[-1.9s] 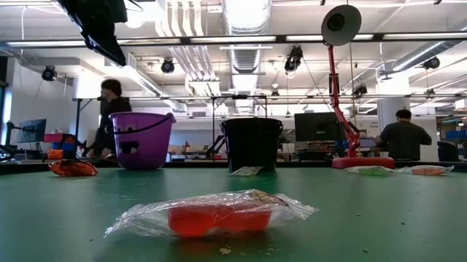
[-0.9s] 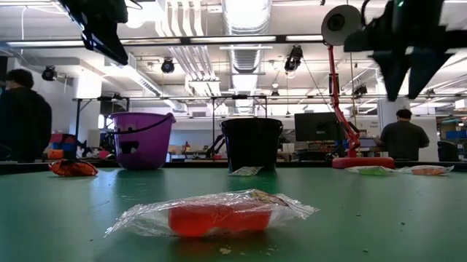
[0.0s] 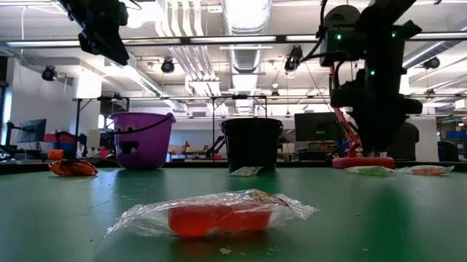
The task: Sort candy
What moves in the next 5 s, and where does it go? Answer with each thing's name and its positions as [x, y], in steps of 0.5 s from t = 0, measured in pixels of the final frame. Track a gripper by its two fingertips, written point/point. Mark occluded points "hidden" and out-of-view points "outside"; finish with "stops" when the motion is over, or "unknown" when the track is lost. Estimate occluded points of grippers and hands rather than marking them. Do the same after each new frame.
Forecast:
green wrapped candy: [371, 170] [372, 170] [367, 148] [368, 105] [404, 57] hidden hidden hidden hidden hidden hidden
robot's left gripper: [125, 63]/[127, 59] [128, 64]/[130, 60] [127, 65]/[129, 61] [124, 63]/[126, 59] [116, 61]/[116, 56] [116, 50]/[115, 45] [117, 49]/[115, 43] [117, 46]/[115, 40] [119, 51]/[118, 45] [128, 49]/[129, 42] [132, 38]/[133, 28]
robot's right gripper: [368, 150]/[378, 150] [376, 177]/[384, 175] [368, 158]/[369, 158] [365, 102]/[366, 102] [394, 62]/[394, 62] outside outside outside outside [375, 16]/[386, 22] [358, 15]/[365, 19]

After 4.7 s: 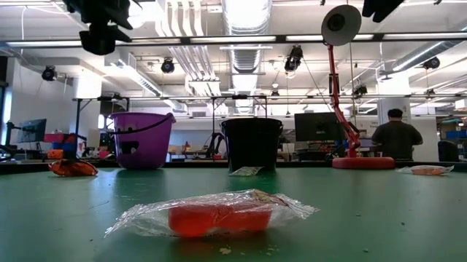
green wrapped candy: [246, 171] [246, 171] [246, 171] [246, 171] [246, 171] [246, 171] [247, 171] [244, 146] [242, 125] [246, 145] [249, 165]
robot's left gripper: [130, 40]/[131, 30] [137, 54]/[140, 45] [173, 68]/[177, 61] [210, 103]/[216, 97] [227, 134]/[234, 128] [242, 155]/[250, 150] [242, 176]/[250, 173] [237, 171]/[237, 171] [240, 111]/[240, 111] [251, 57]/[251, 57] [256, 26]/[256, 26]
robot's right gripper: [368, 17]/[377, 21] [350, 17]/[357, 20] [340, 30]/[346, 30] [334, 41]/[340, 39] [335, 42]/[339, 40] [335, 42]/[339, 40] [335, 42]/[339, 40] [335, 42]/[339, 40] [340, 44]/[345, 43] [346, 29]/[356, 32] outside/[313, 3]

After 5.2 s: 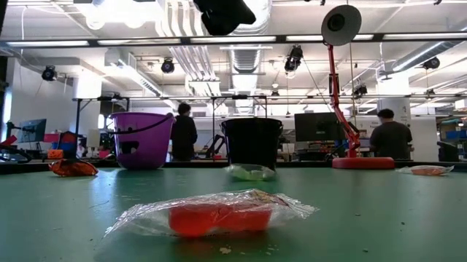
green wrapped candy: [250, 172] [249, 172] [249, 172] [249, 172] [249, 167] [248, 153] [248, 139] [246, 91] [247, 37] [253, 25] [251, 17]
robot's left gripper: [252, 18]/[252, 18] [190, 91]/[189, 91] [213, 107]/[208, 98] [228, 135]/[228, 131] [231, 162]/[229, 157] [239, 182]/[239, 180] [237, 180]/[237, 180] [231, 102]/[231, 102] [236, 42]/[236, 42] [246, 38]/[246, 38] [246, 30]/[246, 29]
robot's right gripper: outside/[306, 0] [288, 4]/[299, 15] [292, 1]/[301, 12] [297, 3]/[306, 13] [297, 3]/[306, 13] [296, 2]/[305, 13] outside/[305, 10] outside outside outside outside

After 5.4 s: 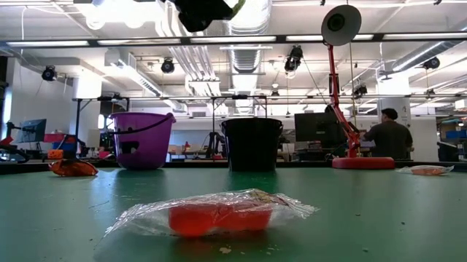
robot's left gripper: [232, 15]/[232, 15] [228, 10]/[228, 10] [228, 11]/[228, 11] [230, 7]/[230, 7] [230, 8]/[230, 8] [230, 8]/[230, 8] [217, 7]/[215, 0] [200, 25]/[196, 16] [200, 28]/[197, 20] stops
robot's right gripper: outside outside/[260, 1] [242, 4]/[257, 17] outside/[250, 12] [236, 6]/[248, 14] [239, 8]/[239, 8] [237, 8]/[237, 8] [287, 11]/[287, 11] outside outside outside

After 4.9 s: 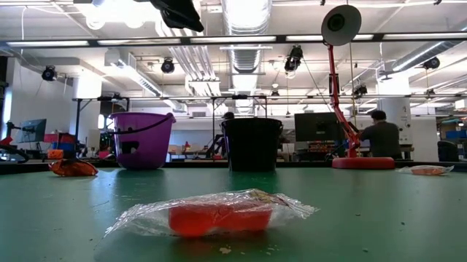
robot's left gripper: [200, 28]/[197, 20] [200, 28]/[197, 20] [200, 28]/[197, 20] [194, 33]/[190, 25] [138, 58]/[133, 51] [102, 74]/[98, 71] [98, 88]/[94, 85] [87, 134]/[82, 135] [77, 159]/[72, 163] [82, 165]/[80, 167] [74, 175]/[72, 176]
robot's right gripper: outside outside outside outside [392, 11]/[408, 19] [336, 18]/[346, 20] [336, 22]/[342, 22] [343, 33]/[348, 32] stops

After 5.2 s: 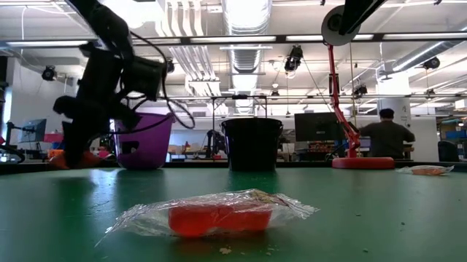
orange candy packet: [75, 160] [152, 107] hidden hidden hidden hidden hidden hidden hidden hidden hidden
robot's left gripper: [70, 167]/[70, 167] [147, 114]/[147, 114] [218, 98]/[218, 98] [237, 97]/[237, 97] [231, 113]/[232, 111] [206, 93]/[206, 88] [180, 69]/[179, 61] [135, 71]/[132, 63] [106, 60]/[101, 52] [102, 62]/[96, 53] [89, 75]/[82, 67]
robot's right gripper: [343, 34]/[348, 33] [347, 27]/[352, 26] [347, 27]/[352, 27] [347, 27]/[352, 27] [347, 27]/[352, 27] [345, 27]/[351, 28] [336, 43]/[336, 47] [295, 18]/[294, 30] [226, 25]/[229, 51] [201, 57]/[206, 87] [231, 155]/[227, 168]

